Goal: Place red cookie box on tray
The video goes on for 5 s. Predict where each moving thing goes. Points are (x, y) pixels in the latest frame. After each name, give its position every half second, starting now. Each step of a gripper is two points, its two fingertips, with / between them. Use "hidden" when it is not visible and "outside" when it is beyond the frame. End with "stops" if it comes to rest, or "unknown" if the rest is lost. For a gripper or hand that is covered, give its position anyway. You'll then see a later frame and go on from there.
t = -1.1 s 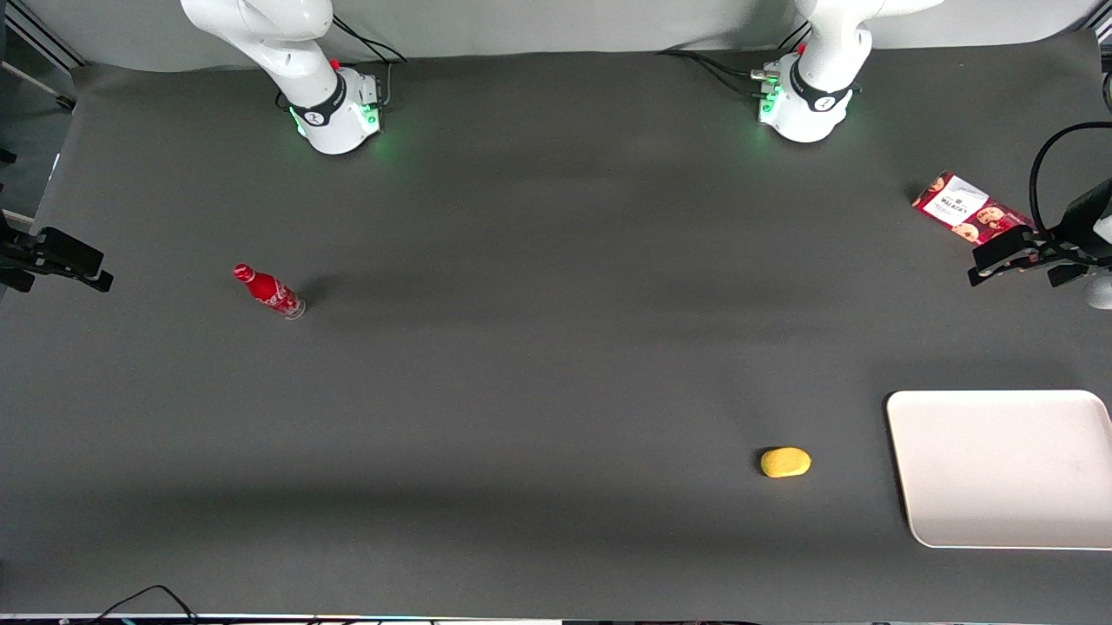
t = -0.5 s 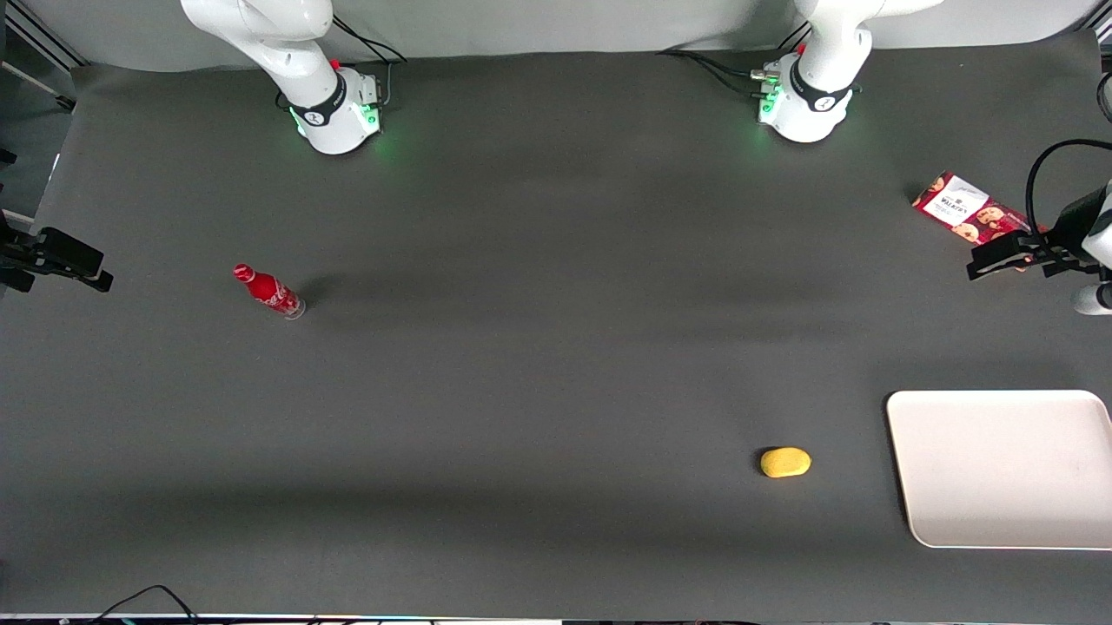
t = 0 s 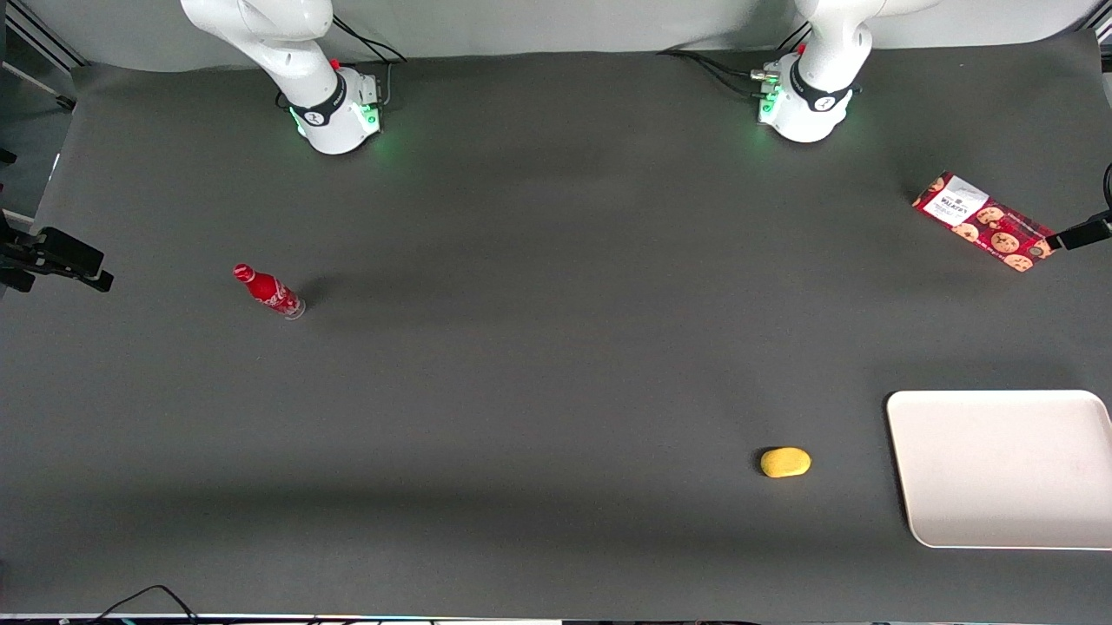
red cookie box: (985, 222) (985, 222) (985, 222) (985, 222) (987, 222) (990, 221) (1027, 216) (1069, 210) (1110, 207) (1110, 275) (1110, 343)
gripper: (1049, 243)/(1098, 221) (1020, 238)/(1060, 214) (994, 227)/(1030, 204) (989, 228)/(1024, 204) (981, 223)/(1010, 203) (988, 218)/(991, 216) (1015, 230)/(1018, 229) (1103, 252)/(1106, 251) outside outside outside

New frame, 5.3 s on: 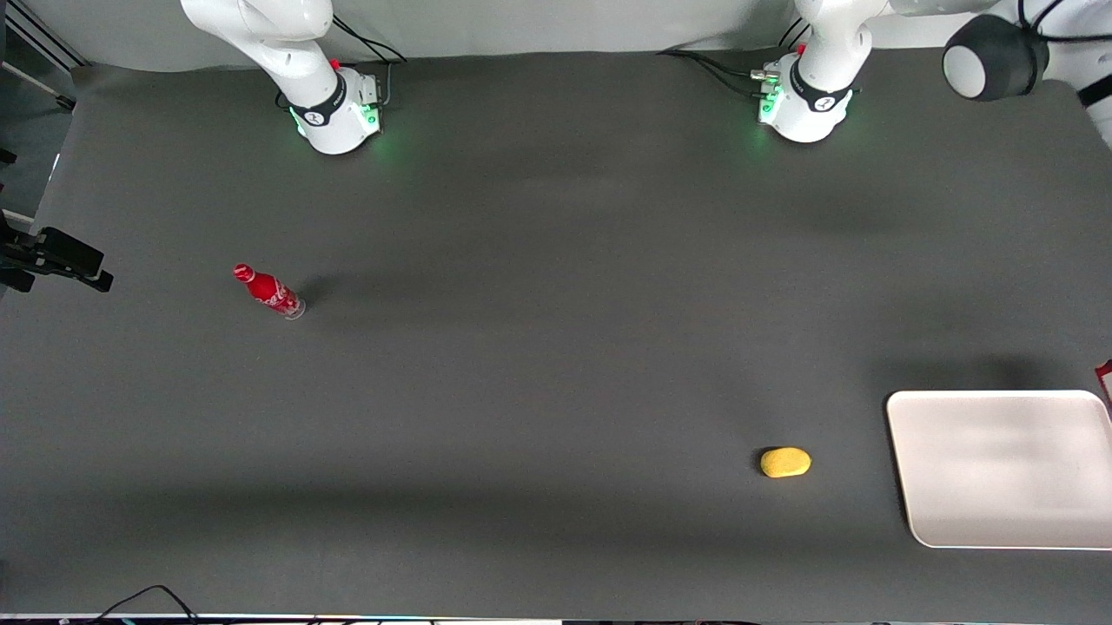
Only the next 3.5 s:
red cookie box: (1110, 389) (1106, 430) (1095, 449) (1088, 456) stops
gripper: outside outside (1099, 448)/(1103, 448) (1089, 445)/outside (1094, 446)/outside (1095, 403)/outside (1042, 322)/(1110, 324) (974, 246)/(1044, 253)

